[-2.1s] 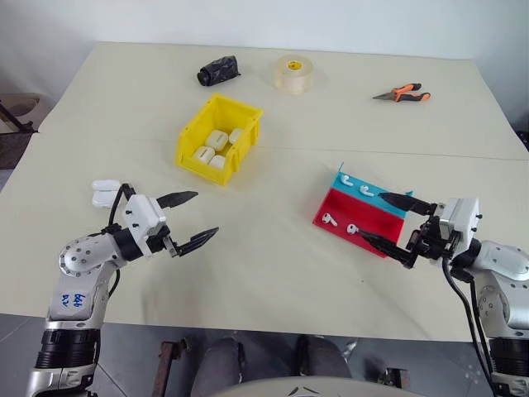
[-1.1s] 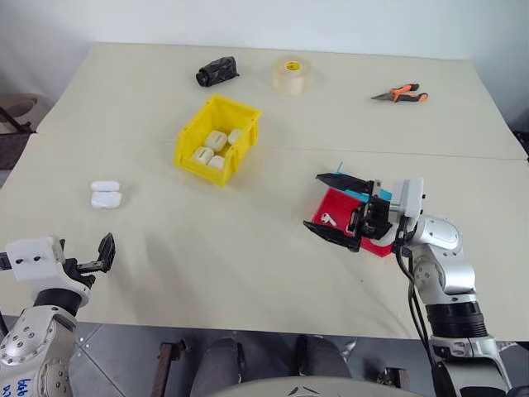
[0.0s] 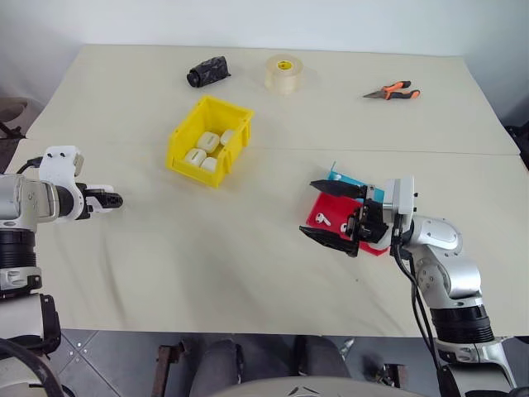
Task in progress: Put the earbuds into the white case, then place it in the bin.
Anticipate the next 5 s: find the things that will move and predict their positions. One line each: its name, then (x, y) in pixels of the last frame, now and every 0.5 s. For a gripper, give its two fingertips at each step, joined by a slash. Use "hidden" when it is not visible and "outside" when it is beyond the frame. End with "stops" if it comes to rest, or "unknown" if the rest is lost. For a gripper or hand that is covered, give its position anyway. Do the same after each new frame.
white earbud charging case: (98, 198) (104, 201) (168, 211) (257, 224) (294, 236) (292, 241) (295, 241) (295, 240) (296, 239) (292, 238) (282, 224)
white earbud: (346, 229) (344, 228) (349, 229) (355, 230) (351, 229) (354, 230) (354, 230) (353, 230) (353, 230) hidden (318, 193)
left gripper: (107, 194)/(123, 201) (111, 198)/(127, 204) (171, 203)/(188, 220) (259, 208)/(273, 242) (302, 217)/(306, 259) (299, 223)/(303, 263) (302, 222)/(307, 262) (301, 222)/(308, 261) (301, 221)/(309, 260) (299, 220)/(304, 260) (290, 207)/(294, 247)
right gripper: (309, 184)/(298, 227) (312, 183)/(300, 227) (338, 188)/(323, 231) (378, 200)/(359, 240) (396, 223)/(376, 259) (356, 216)/(340, 247) (351, 218)/(344, 239) (349, 222)/(347, 233) (349, 224)/(348, 231) (344, 214)/(341, 222) (317, 182)/(311, 194)

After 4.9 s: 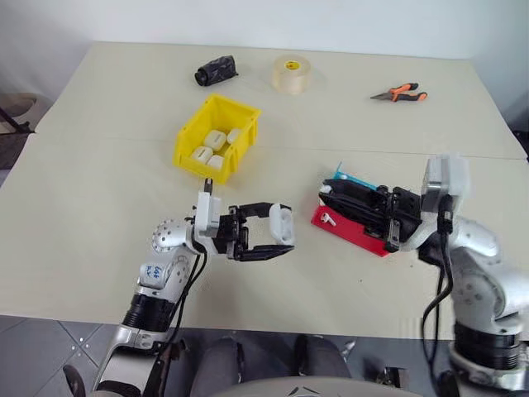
white earbud charging case: (282, 225) (281, 218) (283, 214) (283, 215) (274, 226) (277, 227) (294, 233) (296, 231) (293, 229) stops
white earbud: (325, 193) (288, 194) (290, 198) (289, 207) (279, 218) (280, 218) (298, 224) (298, 222) (296, 220) stops
white earbud: hidden (365, 191) (364, 191) (364, 191) (369, 192) (364, 190) (366, 191) (359, 188) (355, 187) (353, 186) (352, 180)
yellow plastic bin: (217, 139) (217, 139) (217, 139) (217, 139) (222, 140) (216, 140) (218, 139) (210, 140) stops
left gripper: (291, 208)/(294, 247) (286, 203)/(293, 244) (289, 198)/(297, 239) (295, 201)/(297, 240) (283, 211)/(287, 248) (283, 211)/(290, 248) (302, 216)/(307, 256) (302, 215)/(309, 254) (299, 212)/(308, 251) stops
right gripper: (324, 182)/(318, 194) (288, 180)/(281, 194) (290, 186)/(283, 197) (298, 189)/(288, 215) (365, 198)/(342, 237) (402, 194)/(379, 231) (387, 161)/(369, 189) (368, 169)/(357, 192) (357, 175)/(350, 191) (355, 178)/(350, 191) (353, 175)/(349, 185)

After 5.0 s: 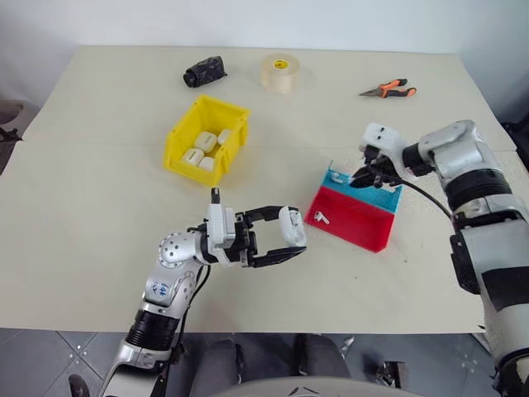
white earbud charging case: (293, 227) (283, 194) (290, 190) (290, 189) (289, 189) (281, 210) (279, 216) (221, 162) (214, 137) (199, 186) (192, 203)
white earbud: (295, 218) (286, 187) (293, 183) (294, 182) (292, 181) hidden hidden hidden hidden hidden hidden
white earbud: (352, 180) (324, 178) (310, 183) (301, 190) (296, 196) hidden hidden hidden hidden hidden hidden
yellow plastic bin: (207, 141) (208, 141) (213, 140) (214, 140) (214, 140) (215, 140) (216, 140) (220, 139) (215, 140) (218, 182) (216, 197)
left gripper: (298, 209)/(307, 247) (287, 180)/(298, 214) (295, 176)/(304, 209) (297, 176)/(305, 210) (295, 175)/(303, 210) (284, 194)/(291, 227) (283, 201)/(288, 234) (216, 152)/(235, 173) (208, 129)/(229, 145) (203, 164)/(221, 196) (196, 183)/(213, 219)
right gripper: (353, 175)/(349, 185) (326, 172)/(318, 184) (311, 178)/(304, 188) (302, 185)/(296, 194) (311, 189)/(303, 210) (287, 201)/(284, 210) (304, 215)/(302, 219) (348, 186)/(335, 206) (368, 169)/(343, 198) (369, 172)/(345, 205) (364, 178)/(343, 213)

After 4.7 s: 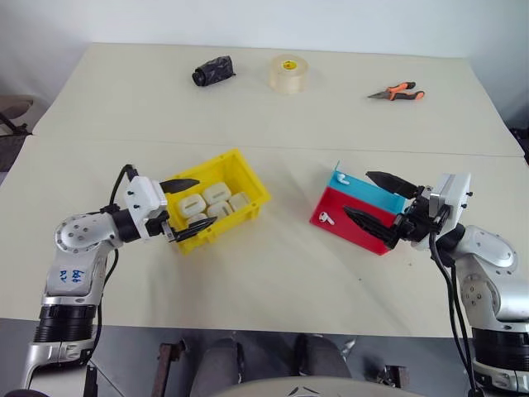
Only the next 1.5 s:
yellow plastic bin: (217, 200) (215, 195) (214, 189) (213, 186)
left gripper: (200, 182)/(217, 218) (193, 183)/(210, 219) (185, 184)/(203, 221) (181, 184)/(199, 222)
right gripper: (365, 173)/(343, 208) (363, 181)/(344, 217) (362, 190)/(344, 227) (360, 195)/(345, 232)

